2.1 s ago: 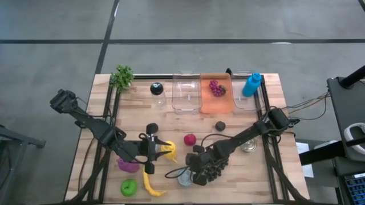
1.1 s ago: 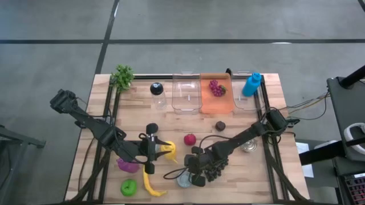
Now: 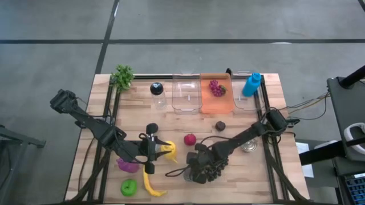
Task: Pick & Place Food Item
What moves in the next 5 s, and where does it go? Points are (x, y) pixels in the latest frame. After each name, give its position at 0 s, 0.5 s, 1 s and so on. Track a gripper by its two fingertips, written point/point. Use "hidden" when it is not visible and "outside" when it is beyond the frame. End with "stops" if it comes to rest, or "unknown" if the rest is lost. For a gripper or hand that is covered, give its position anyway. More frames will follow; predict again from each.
small blue tin can: (191, 173) (196, 169) stops
robot's right gripper: (192, 166)/(192, 166) (195, 162)/(195, 162) (195, 160)/(195, 160) (195, 156)/(195, 156) (196, 151)/(196, 151) (201, 162)/(201, 162) (202, 166)/(202, 165) (203, 171)/(202, 163) (201, 172)/(201, 163) (198, 172)/(198, 164) (202, 169)/(202, 162)

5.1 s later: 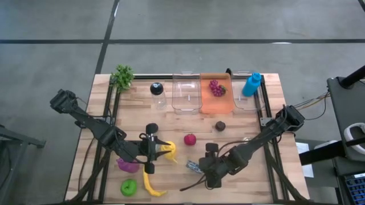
robot's left gripper: (171, 145)/(171, 151) (172, 147)/(172, 153) (186, 166)/(184, 172) (194, 165)/(192, 171) (195, 163)/(194, 168) (195, 164)/(194, 172) (197, 163)/(195, 173) (198, 162)/(195, 170) (197, 162)/(195, 169) (199, 161)/(196, 169) (195, 164)/(192, 171)
robot's right gripper: (203, 170)/(202, 162) (208, 174)/(207, 165) (212, 170)/(211, 162) (212, 170)/(211, 162) (212, 170)/(211, 162) (212, 169)/(211, 162) (211, 170)/(211, 162) (211, 169)/(211, 163) (211, 169)/(211, 163) (211, 169)/(211, 163) (214, 165)/(214, 159)

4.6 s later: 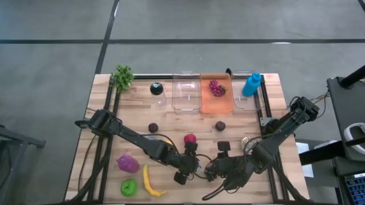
robot's left gripper: (198, 161)/(196, 168) (194, 166)/(191, 172) (191, 167)/(188, 173) (191, 166)/(189, 172) (191, 165)/(189, 171) (191, 165)/(189, 171) (194, 165)/(192, 170) (195, 164)/(191, 173) (198, 163)/(191, 177) (200, 164)/(192, 178) (201, 159)/(192, 173)
robot's right gripper: (212, 169)/(211, 163) (216, 163)/(215, 157) (219, 159)/(218, 154) stops

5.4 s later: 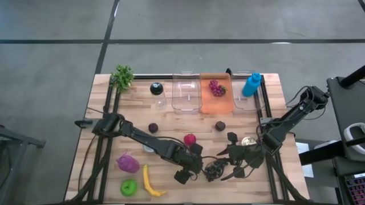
small blue tin can: hidden hidden hidden hidden hidden hidden (194, 132) (193, 106) hidden hidden hidden
robot's left gripper: (200, 159)/(192, 174) (199, 158)/(193, 173) (199, 158)/(194, 170) (197, 161)/(195, 166) (198, 160)/(196, 165) (200, 152)/(198, 158) (195, 127)/(194, 133) (191, 98)/(193, 103) (189, 84)/(191, 89) (186, 80)/(190, 83) (184, 77)/(189, 79)
robot's right gripper: (218, 159)/(217, 156) (218, 159)/(217, 155) (218, 159)/(217, 155) (218, 159)/(217, 156) (218, 159)/(217, 155) (218, 159)/(217, 156) (218, 159)/(217, 156) (216, 152)/(216, 148) (216, 137)/(217, 135) stops

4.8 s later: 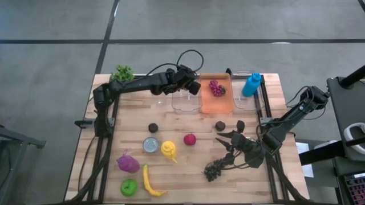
robot's left gripper: (185, 77)/(190, 80) (184, 73)/(189, 74) (182, 75)/(186, 76) (180, 77)/(184, 78) (180, 80)/(184, 81) (178, 82)/(183, 83) (178, 81)/(183, 83) (177, 80)/(184, 82) (178, 72)/(185, 75) (186, 84)/(191, 92) (182, 117)/(185, 125)

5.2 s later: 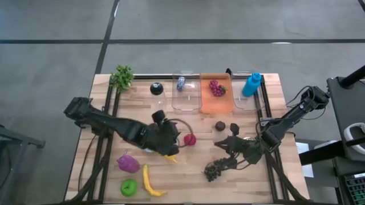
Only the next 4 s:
robot's left gripper: (177, 123)/(180, 131) (165, 128)/(168, 136) stops
robot's right gripper: (215, 144)/(215, 144) (218, 150)/(218, 150) (219, 145)/(219, 145) (220, 147)/(219, 142) (217, 146)/(217, 135) (219, 135)/(224, 124) (218, 130)/(225, 121) (217, 132)/(223, 122) (217, 134)/(221, 126)

